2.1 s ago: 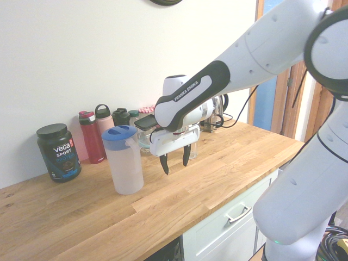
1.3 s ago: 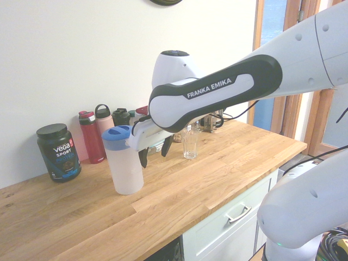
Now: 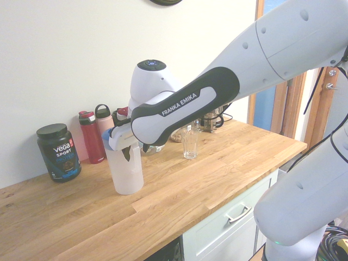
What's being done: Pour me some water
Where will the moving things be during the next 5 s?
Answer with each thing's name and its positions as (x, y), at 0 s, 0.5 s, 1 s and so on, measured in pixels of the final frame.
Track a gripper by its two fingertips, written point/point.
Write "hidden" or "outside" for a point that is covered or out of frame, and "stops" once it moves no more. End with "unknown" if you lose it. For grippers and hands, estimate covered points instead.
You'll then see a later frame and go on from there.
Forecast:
translucent pitcher with blue lid: (124, 160) (124, 160) (124, 160) (135, 161) (167, 159) (200, 147) (215, 138) (221, 131) (223, 127) (221, 124) (219, 122)
robot gripper: (128, 162)/(145, 152) (130, 159)/(141, 152) (132, 158)/(139, 153) (145, 154)/(152, 148) (179, 146)/(185, 141) (212, 134)/(218, 130) (226, 125)/(229, 121) (229, 116)/(229, 113) (228, 112)/(226, 108) (223, 110)/(222, 107) (218, 108)/(217, 105)

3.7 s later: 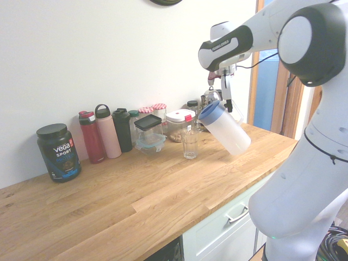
translucent pitcher with blue lid: (225, 128) (223, 126) (220, 123) (219, 121) (220, 121) (219, 121) (214, 120) (214, 120) (207, 120) (181, 121) (150, 137)
robot gripper: (230, 113)/(229, 109) (225, 111)/(224, 108) (221, 109)/(220, 106) (216, 107)/(215, 104) (217, 108)/(216, 105) (218, 108)/(217, 105) (219, 106)/(220, 104) (222, 108)/(225, 105) (219, 111)/(225, 108) (194, 116)/(200, 113) (164, 133)/(171, 129)

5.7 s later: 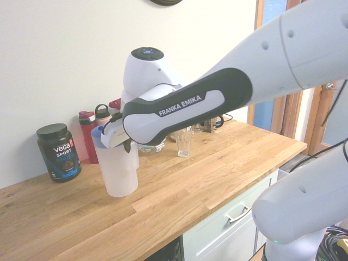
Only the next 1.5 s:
robot gripper: (128, 153)/(135, 147) (124, 159)/(131, 153) (125, 160)/(133, 153) (125, 162)/(135, 154)

